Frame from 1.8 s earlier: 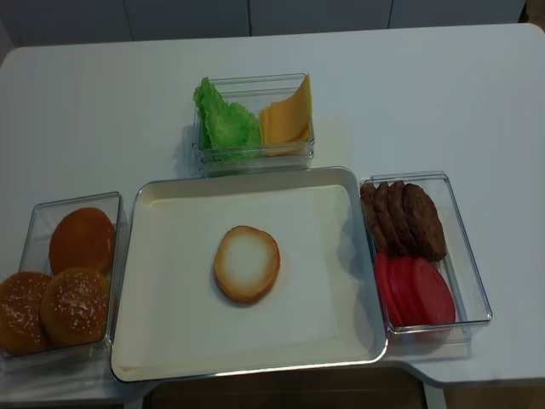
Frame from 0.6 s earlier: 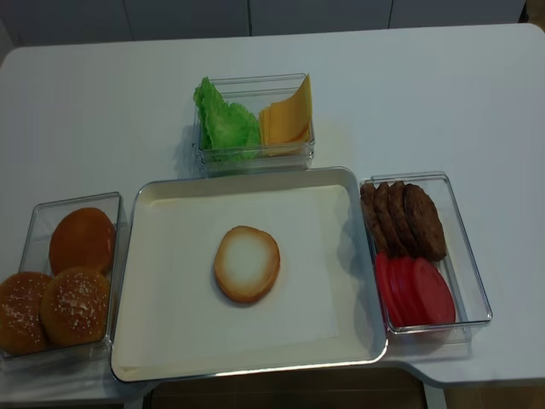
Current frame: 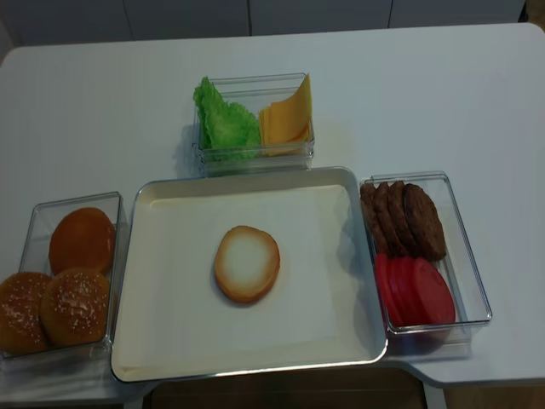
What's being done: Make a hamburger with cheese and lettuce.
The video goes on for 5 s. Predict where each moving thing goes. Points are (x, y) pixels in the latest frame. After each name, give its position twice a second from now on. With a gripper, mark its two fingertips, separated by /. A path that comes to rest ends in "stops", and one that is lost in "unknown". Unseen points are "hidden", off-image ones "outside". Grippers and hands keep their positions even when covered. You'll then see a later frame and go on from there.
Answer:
black robot gripper: outside outside outside (268, 22)/(279, 9) (208, 72)/(218, 56) (198, 89)/(210, 78) (200, 105)/(213, 94) (200, 108)/(213, 97) (205, 106)/(210, 101) (205, 102)/(210, 97) (205, 98)/(210, 93)

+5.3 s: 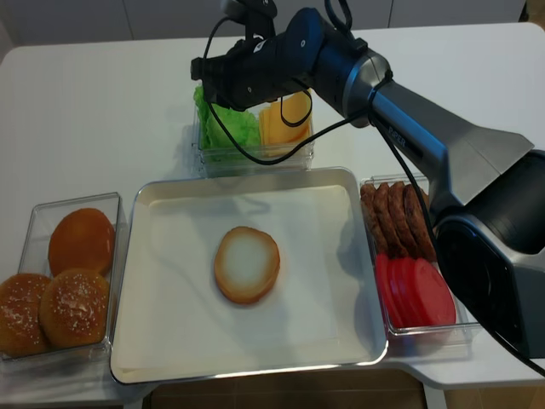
green lettuce leaf: (215, 117) (214, 116) (211, 105) (215, 87) (219, 69) (256, 118) (289, 206) (289, 220) (268, 234) (259, 244) (254, 249)
black robot gripper: (205, 97)/(209, 93) (205, 95)/(209, 90) (204, 72)/(208, 68) (207, 50)/(211, 46) (210, 27)/(215, 24) (247, 81)/(253, 77) (280, 174)/(286, 170) (277, 198)/(283, 194) (253, 210)/(259, 206) (234, 229)/(239, 225) (232, 233)/(239, 226)

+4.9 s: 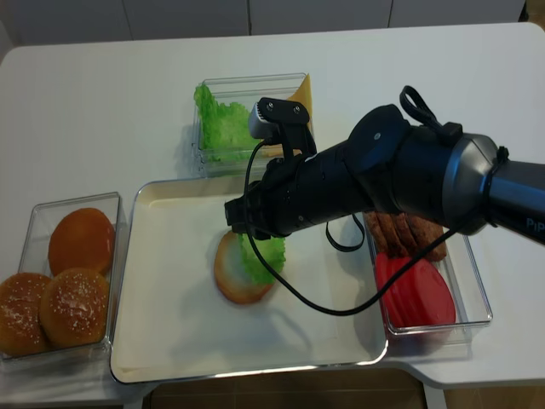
green lettuce leaf: (258, 245) (244, 256) stops
black robot gripper: (233, 231)/(238, 227) (228, 233)/(241, 221) (256, 211)/(268, 199) (398, 190)/(403, 172) (498, 193)/(500, 170) outside outside outside outside outside outside

